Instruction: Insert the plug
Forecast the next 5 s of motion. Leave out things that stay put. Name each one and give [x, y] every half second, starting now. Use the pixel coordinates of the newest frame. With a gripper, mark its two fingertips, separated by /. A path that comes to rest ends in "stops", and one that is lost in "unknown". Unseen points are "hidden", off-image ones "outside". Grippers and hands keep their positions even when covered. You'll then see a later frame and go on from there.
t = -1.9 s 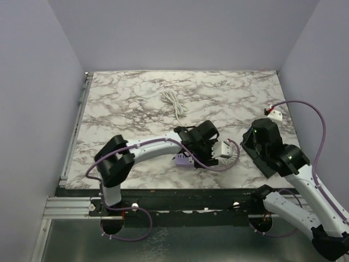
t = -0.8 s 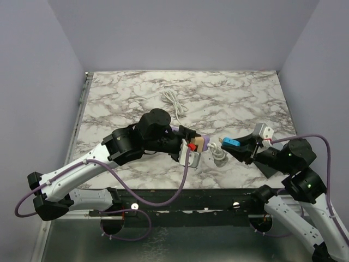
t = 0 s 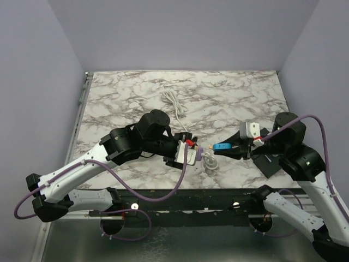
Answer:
blue plug adapter: [221, 147] [218, 145] [216, 144] [214, 143] [213, 142] [213, 142] [213, 141] [212, 141] stops
purple power strip: [187, 150] hidden hidden hidden hidden hidden [180, 146] [179, 146] [178, 146] stops
robot's left gripper: [195, 147]/[191, 163] [197, 146]/[193, 161] [198, 143]/[194, 159] [198, 139]/[195, 155] [198, 140]/[195, 155] [198, 139]/[195, 154] [198, 139]/[195, 154] [197, 139]/[195, 154] [196, 139]/[194, 154] stops
robot's right gripper: [214, 150]/[214, 146] [210, 149]/[210, 145] [208, 149]/[208, 145] [207, 149]/[206, 145] [206, 147]/[206, 144] [206, 147]/[206, 143] [205, 146]/[205, 142] [204, 145]/[204, 141] [203, 145]/[203, 141] [200, 146]/[200, 143] [198, 145]/[199, 141]

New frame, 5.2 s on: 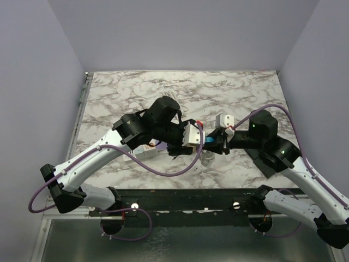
blue plug adapter: [209, 141] [209, 141] [209, 141] [209, 142] [209, 141] [210, 138] [208, 142] [193, 165] [182, 176] stops
tan cube socket: hidden hidden hidden hidden hidden hidden hidden [205, 142] [196, 143] hidden hidden
purple power strip: [176, 146] [174, 146] [172, 146] [171, 147] [173, 155] [169, 173] [166, 178] stops
purple strip's bundled white cord: [207, 157] [204, 156] [203, 156] [202, 157] [202, 165] [199, 187] [197, 193] stops
robot's left gripper: [194, 139]/[192, 154] [191, 140]/[189, 155] [191, 139]/[190, 154] [191, 141]/[189, 156] [190, 140]/[189, 156] [193, 135]/[193, 151] [192, 140]/[191, 156] [206, 137]/[203, 155] [207, 138]/[204, 155] [189, 156]/[184, 169] [201, 166]/[194, 176]
robot's right gripper: [198, 145]/[199, 141] [195, 146]/[196, 143] [195, 144]/[196, 141] [194, 146]/[195, 142] [193, 146]/[193, 143] [194, 140]/[195, 136] [193, 145]/[193, 141] [192, 157]/[191, 148] [196, 155]/[198, 147] [206, 150]/[218, 142] [223, 130]/[242, 131]

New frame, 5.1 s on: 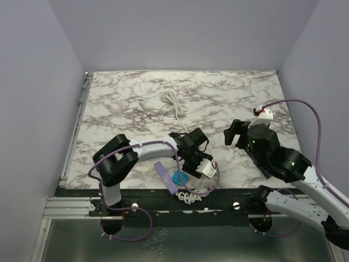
blue plug adapter: [180, 178] [180, 178] [180, 179] hidden [183, 181] [184, 182] [187, 172] [193, 154] [191, 148] [189, 144] [190, 141]
robot's left gripper: [203, 165]/[196, 175] [210, 152]/[199, 169] [190, 161]/[181, 172] [182, 174]/[172, 183] [187, 169]/[177, 179] [184, 172]/[175, 183] [185, 175]/[180, 182] [192, 152]/[186, 161] [185, 138]/[179, 145] [187, 135]/[181, 141] [188, 134]/[181, 140]
robot's right gripper: [226, 130]/[245, 131] [226, 133]/[246, 135] [224, 134]/[245, 135] [226, 134]/[246, 135] [226, 135]/[246, 136] [225, 136]/[245, 137] [224, 137]/[244, 138] [218, 136]/[237, 137] [195, 135]/[209, 132] [186, 142]/[196, 137] [188, 136]/[189, 135]

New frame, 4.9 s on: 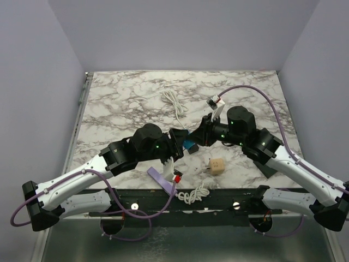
blue plug adapter: [189, 142] [194, 135] [199, 128] [200, 127] [200, 129] [200, 130] [200, 132] [201, 131] [201, 131] [200, 132] [197, 134]
robot's left gripper: [187, 134]/[181, 140] [192, 114]/[193, 139] [195, 111]/[203, 130] [196, 123]/[199, 133] [197, 125]/[199, 132] [197, 127]/[199, 134] [196, 129]/[197, 139] [194, 133]/[194, 142] [196, 130]/[196, 143] [200, 130]/[200, 134] [198, 136]/[197, 140]
robot's right gripper: [187, 137]/[189, 136] [202, 129]/[204, 127] [202, 128]/[204, 125] [202, 126]/[203, 124] [203, 128]/[204, 125] [204, 128]/[205, 125] [205, 128]/[206, 125] [205, 129]/[206, 126] [204, 127]/[206, 124] [203, 128]/[204, 124] [201, 132]/[202, 128]

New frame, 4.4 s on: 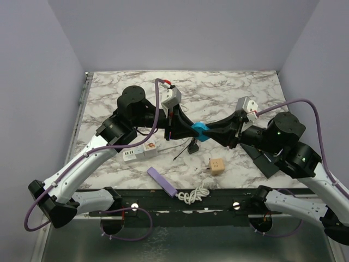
blue plug adapter: [201, 132] [197, 134] [194, 136] [194, 134] [194, 132] [196, 136] [197, 140] [196, 140] [194, 141] [195, 139] [196, 137]
robot's left gripper: [200, 130]/[200, 134] [199, 135]/[198, 139] [193, 135]/[192, 149] [190, 136]/[189, 150] [192, 131]/[189, 150] [194, 138]/[194, 140] [195, 140]/[194, 142] [195, 130]/[192, 145] [194, 134]/[193, 141] [194, 138]/[192, 145] [195, 138]/[195, 140]
robot's right gripper: [203, 128]/[204, 125] [202, 131]/[203, 127] [198, 131]/[199, 128] [197, 130]/[198, 127] [198, 128]/[199, 125] [200, 134]/[201, 131] [195, 142]/[199, 126] [195, 138]/[195, 134] [194, 144]/[194, 141] [194, 143]/[194, 140] [191, 143]/[192, 136]

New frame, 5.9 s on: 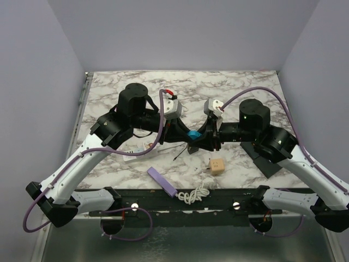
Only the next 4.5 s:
blue plug adapter: [194, 135] [197, 133] [199, 131] [198, 133] [198, 136] [195, 137] [197, 132] [222, 118] [236, 117] [242, 117]
robot's left gripper: [194, 138]/[194, 139] [197, 133]/[197, 135] [199, 132]/[199, 134] [198, 134]/[198, 136] [197, 137]/[197, 139] [196, 138]/[195, 140] [194, 125]/[193, 151] [194, 145]/[189, 167] [212, 155]/[212, 174] [218, 159]/[220, 177]
robot's right gripper: [188, 141]/[189, 137] [191, 136]/[192, 133] [191, 137]/[193, 132] [191, 141]/[192, 135] [193, 144]/[194, 135] [192, 145]/[192, 141] [193, 136]/[195, 133] [224, 122]/[227, 121] [237, 121]/[240, 120] [242, 122]/[246, 122]

